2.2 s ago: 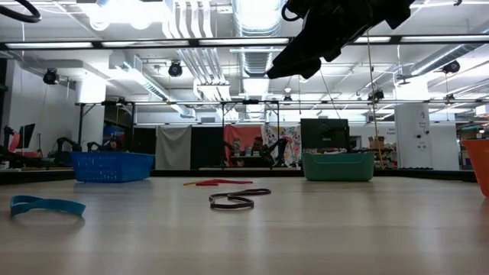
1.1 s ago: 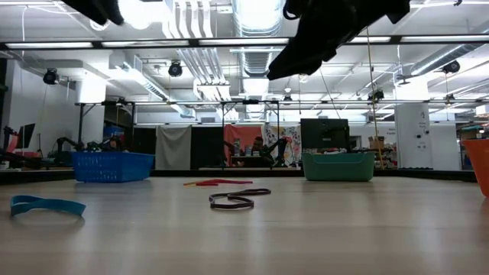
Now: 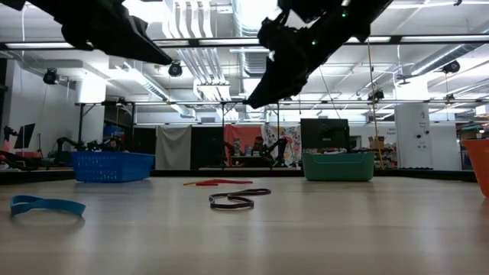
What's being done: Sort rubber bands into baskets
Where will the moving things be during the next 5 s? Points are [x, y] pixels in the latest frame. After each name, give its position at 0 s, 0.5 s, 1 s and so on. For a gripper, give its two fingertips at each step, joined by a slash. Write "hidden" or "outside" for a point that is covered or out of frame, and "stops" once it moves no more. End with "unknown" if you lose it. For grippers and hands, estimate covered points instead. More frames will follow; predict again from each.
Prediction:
red rubber band: [224, 183] [224, 183] [224, 183] [224, 183] [225, 183] [224, 166] [239, 127] [287, 93] [366, 82] [446, 70] hidden
robot's left gripper: [169, 62]/[167, 63] [170, 62]/[168, 63] [170, 63]/[168, 64] [169, 66]/[167, 67] [170, 66]/[167, 67] [170, 66]/[167, 67] [170, 67]/[168, 69] [172, 74]/[169, 76] [173, 72]/[171, 74] stops
robot's right gripper: [250, 102]/[253, 105] [250, 143]/[254, 143] [232, 158]/[237, 156] [223, 182]/[228, 179] [226, 192]/[227, 191] [225, 159]/[225, 159] [239, 99]/[239, 99] [280, 71]/[280, 71] [349, 68]/[349, 68] [443, 42]/[443, 42] outside

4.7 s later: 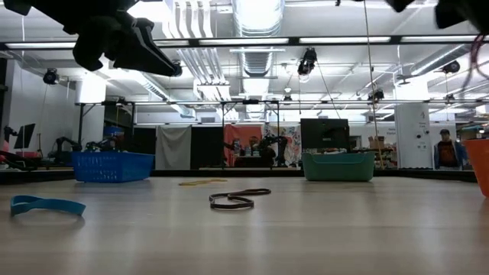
robot's left gripper: [175, 70]/[173, 72] [176, 72]/[174, 74] [176, 72]/[174, 74] [176, 72]/[174, 74] [178, 68]/[176, 70] [179, 67]/[177, 68] [181, 63]/[180, 64] [181, 63]/[180, 64] [189, 82]/[188, 84] [189, 81]/[188, 82] [181, 91]/[181, 93]
robot's right gripper: outside outside outside outside [397, 105]/[396, 108] [261, 53]/[261, 55] [263, 77]/[264, 77] [268, 65]/[268, 65] [280, 73]/[280, 73] [264, 35]/[266, 36] [269, 64]/[270, 65]

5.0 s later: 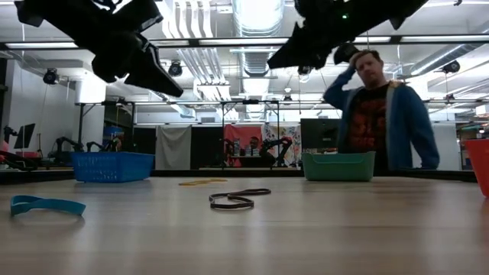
yellow rubber band: [202, 182] [202, 182] [202, 182] [202, 182] [202, 182] [201, 178] [198, 171] [179, 152] [149, 123] [135, 124] [126, 134]
robot's left gripper: [181, 91]/[181, 93] [180, 95]/[181, 96] [190, 126]/[191, 125] [206, 150]/[209, 149] [205, 174]/[213, 176] [200, 181]/[204, 182] [203, 170]/[203, 170] [186, 123]/[186, 123] [157, 90]/[157, 90] [128, 94]/[128, 94] [130, 112]/[130, 112]
robot's right gripper: [269, 64]/[270, 65] [281, 81]/[282, 83] [281, 82]/[281, 84] [283, 86]/[283, 87] [284, 88]/[284, 90] [285, 90]/[285, 91] [286, 92]/[286, 93] stops

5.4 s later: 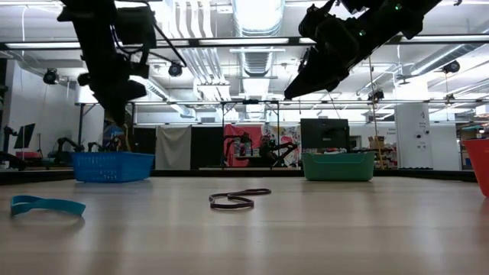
yellow rubber band: [118, 141] [114, 157] hidden hidden hidden hidden hidden hidden hidden hidden hidden
dark purple rubber band: [240, 199] [240, 199] [240, 199] [240, 199] [240, 199] [240, 199] [240, 199] [239, 199] [238, 198] [236, 182] [235, 154]
robot's left gripper: [121, 123]/[121, 123] [114, 147]/[114, 147] [115, 145]/[117, 148] [137, 131]/[142, 133] [160, 94]/[157, 92] [161, 90]/[158, 90] [164, 87]/[163, 88] [162, 85]/[161, 85] [163, 84]/[162, 84] stops
robot's right gripper: [286, 94]/[286, 95] [286, 93]/[286, 94] [286, 93]/[286, 94] [286, 93]/[286, 94] [284, 90]/[284, 91] [262, 90]/[261, 91] [240, 134]/[236, 134] [244, 194]/[236, 190] [242, 217]/[240, 216] [235, 189]/[235, 189] [235, 128]/[235, 128]

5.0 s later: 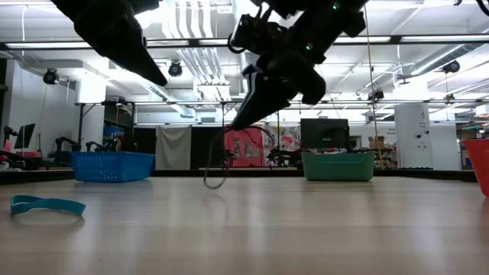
dark purple rubber band: [235, 154] [282, 138] [321, 126] [326, 136] [332, 146] [335, 151] hidden hidden hidden hidden hidden
robot's left gripper: [165, 83]/[164, 82] [165, 82]/[164, 81] [166, 82]/[165, 80] [167, 81]/[166, 80] [167, 81]/[166, 79] [167, 81]/[166, 79] [138, 88]/[130, 78] [74, 147]/[52, 141] [48, 200]/[18, 201] [45, 223]/[43, 223] [52, 207]/[52, 207]
robot's right gripper: [235, 128]/[235, 128] [276, 105]/[276, 105] [316, 114]/[316, 114] [323, 132]/[323, 132] [323, 135]/[324, 135] [318, 135]/[321, 135] [300, 119]/[301, 121] [301, 102]/[300, 104] stops

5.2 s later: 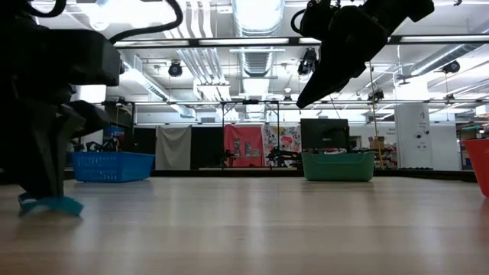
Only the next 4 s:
blue rubber band: [50, 204] [68, 190] [75, 184] [95, 144] [88, 76] hidden hidden hidden hidden
robot's left gripper: [54, 199]/[54, 199] [73, 171]/[73, 171] [86, 158]/[86, 158] [103, 132]/[103, 132] [108, 75]/[108, 75] outside outside outside outside

